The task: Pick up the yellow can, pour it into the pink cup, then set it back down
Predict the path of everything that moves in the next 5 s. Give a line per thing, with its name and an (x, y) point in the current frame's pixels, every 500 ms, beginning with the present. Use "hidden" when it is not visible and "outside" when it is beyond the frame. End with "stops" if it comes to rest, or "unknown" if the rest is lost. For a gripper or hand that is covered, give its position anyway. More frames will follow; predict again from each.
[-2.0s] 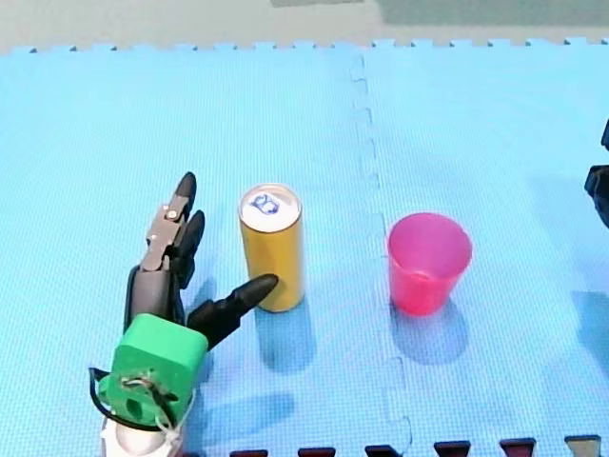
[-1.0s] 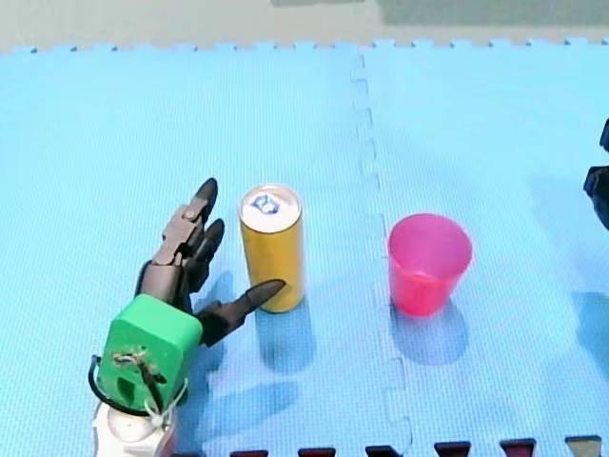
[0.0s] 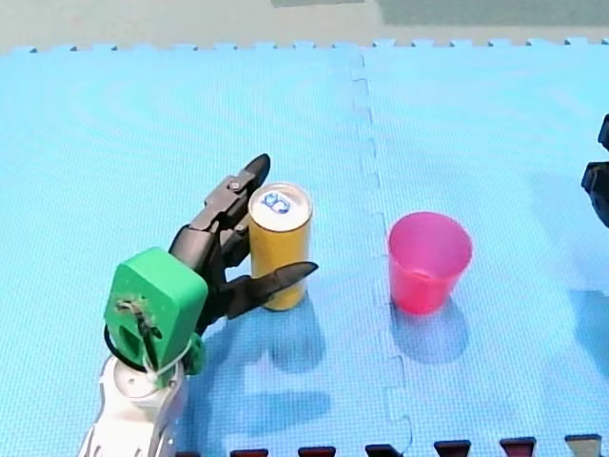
yellow can: (280, 248) (285, 248) (288, 249) (291, 230) (294, 211) (296, 178) (291, 139) (304, 124) (339, 125) (389, 145) (392, 151)
robot's left hand: (297, 224) (307, 231) (307, 239) (306, 240) (305, 220) (316, 172) (310, 128) (329, 119) (359, 123) (413, 146) (406, 165)
robot's right hand: outside outside outside outside outside (607, 191) (606, 191) (602, 192) (598, 196) (592, 200) (590, 202)

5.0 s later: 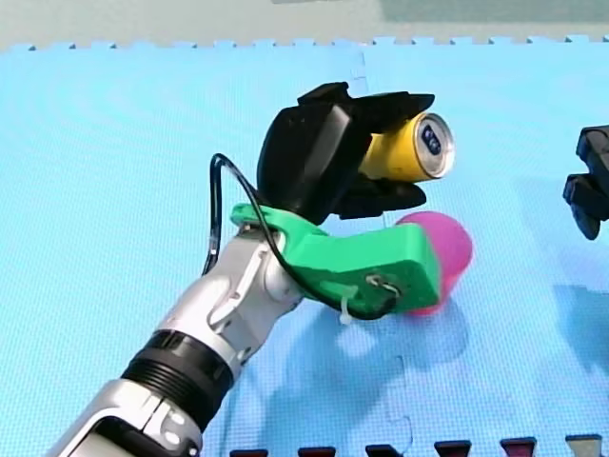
yellow can: (393, 150) (373, 157) (352, 154) (343, 151) (343, 150) (345, 150) (343, 146) (323, 141) (280, 164) (265, 191) (256, 210)
robot's left hand: (407, 163) (389, 170) (375, 167) (367, 164) (367, 167) (370, 167) (371, 160) (342, 138) (306, 156) (274, 174) (269, 194)
robot's right hand: (590, 202) (591, 202) (592, 201) (592, 201) (593, 200) (593, 201) (596, 202) (602, 202) (604, 201) (606, 198) (607, 197)

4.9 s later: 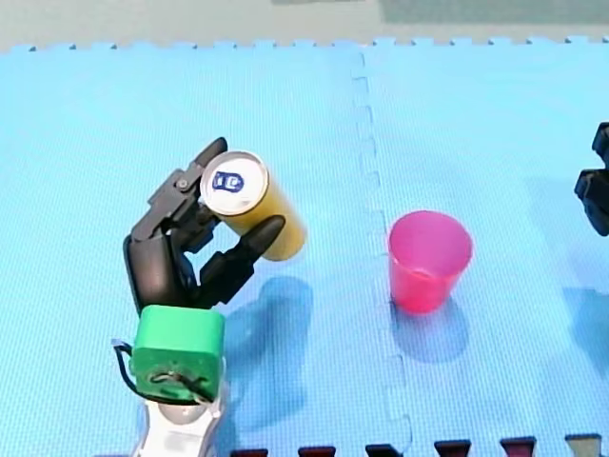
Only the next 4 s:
yellow can: (255, 207) (260, 225) (266, 244) (268, 246) (269, 245) (275, 237) stops
robot's left hand: (272, 193) (275, 209) (284, 230) (287, 236) (289, 239) (275, 250) (251, 234) (248, 230) (232, 250)

